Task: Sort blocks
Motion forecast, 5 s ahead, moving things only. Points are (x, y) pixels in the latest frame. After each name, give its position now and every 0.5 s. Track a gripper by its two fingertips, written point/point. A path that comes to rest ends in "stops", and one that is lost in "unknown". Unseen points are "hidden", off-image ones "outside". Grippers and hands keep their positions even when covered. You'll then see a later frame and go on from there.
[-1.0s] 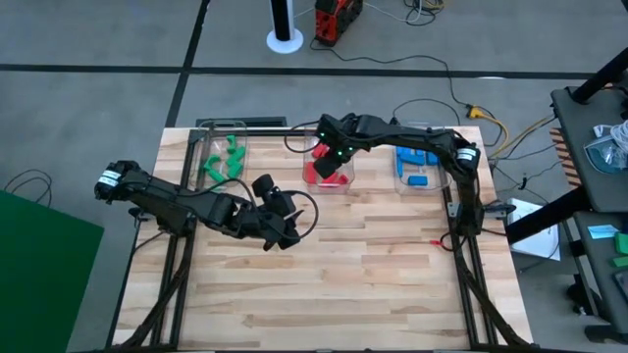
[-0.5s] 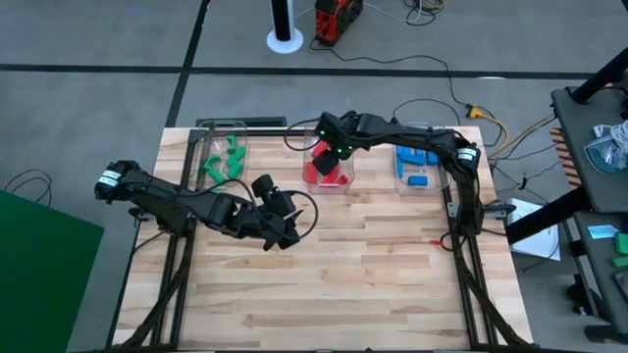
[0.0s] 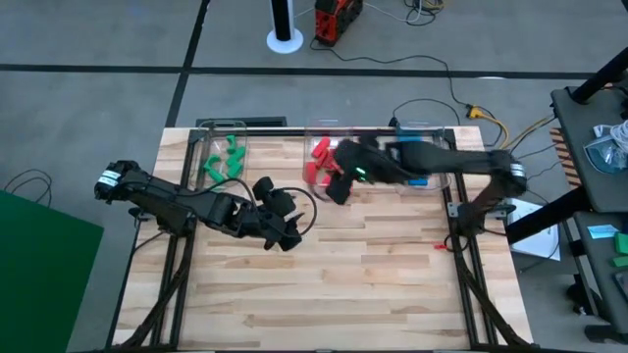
left gripper: (295, 199)/(304, 213) (298, 162)/(301, 181) (265, 140)/(266, 162) (226, 146)/(227, 165) (220, 155)/(222, 172) (231, 166)/(234, 181) (243, 176)/(246, 189) (245, 178)/(249, 191) stops
right gripper: (339, 163)/(329, 180) (357, 163)/(353, 184) (396, 159)/(395, 179) (436, 191)/(430, 212) (452, 195)/(449, 216) (429, 199)/(428, 217) (403, 204)/(404, 219) stops

